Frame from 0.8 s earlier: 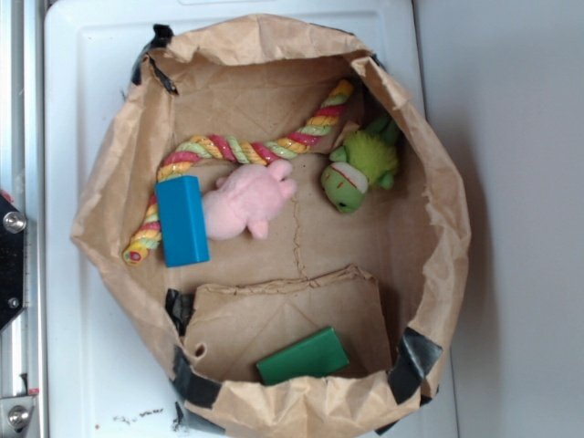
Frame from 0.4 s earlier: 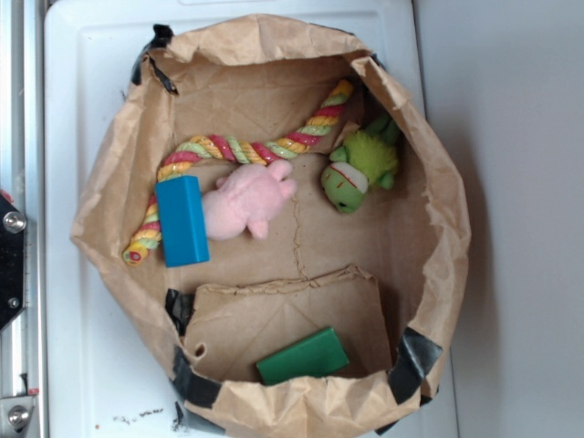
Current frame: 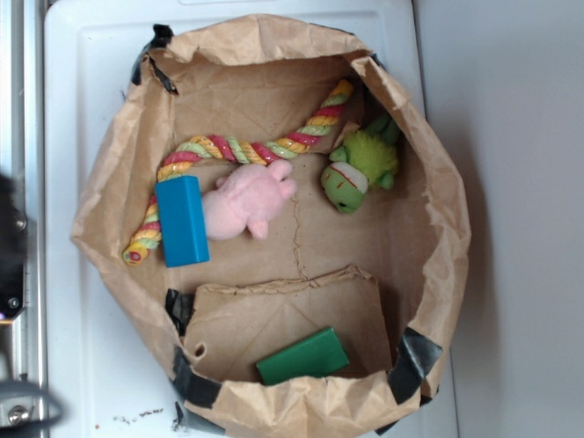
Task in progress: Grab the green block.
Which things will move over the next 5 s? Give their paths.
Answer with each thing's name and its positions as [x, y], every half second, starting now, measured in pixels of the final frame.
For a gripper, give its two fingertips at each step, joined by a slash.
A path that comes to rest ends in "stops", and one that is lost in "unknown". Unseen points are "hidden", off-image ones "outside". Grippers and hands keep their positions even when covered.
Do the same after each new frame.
black robot gripper: outside [160, 187]/[173, 315] [224, 180]/[240, 303] [292, 179]/[310, 297] [307, 198]/[325, 312] [310, 204]/[329, 317] [313, 210]/[333, 321] [311, 242]/[331, 343] [308, 274]/[328, 365] [301, 289]/[320, 378] [293, 304]/[312, 392]

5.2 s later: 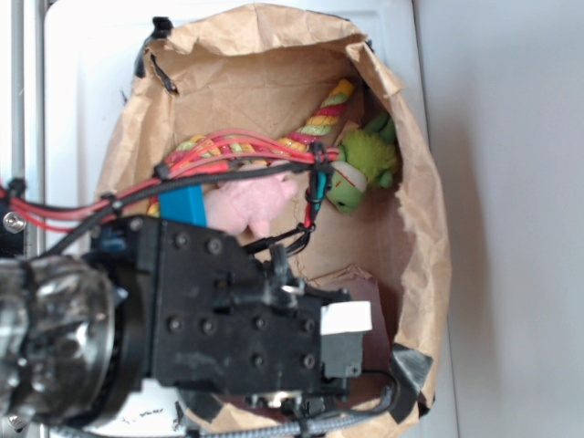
green block: hidden hidden hidden hidden [303, 358] hidden hidden [377, 244] [354, 222] [291, 203] [254, 210]
black robot gripper: [290, 310]/[308, 397] [291, 312]/[309, 397] [292, 314]/[310, 397] [289, 320]/[308, 399] [286, 324]/[308, 397] [298, 327]/[315, 369] [334, 273]/[351, 317] [361, 222]/[379, 269] [335, 199]/[351, 253] [271, 175]/[283, 239] [228, 181]/[242, 251]

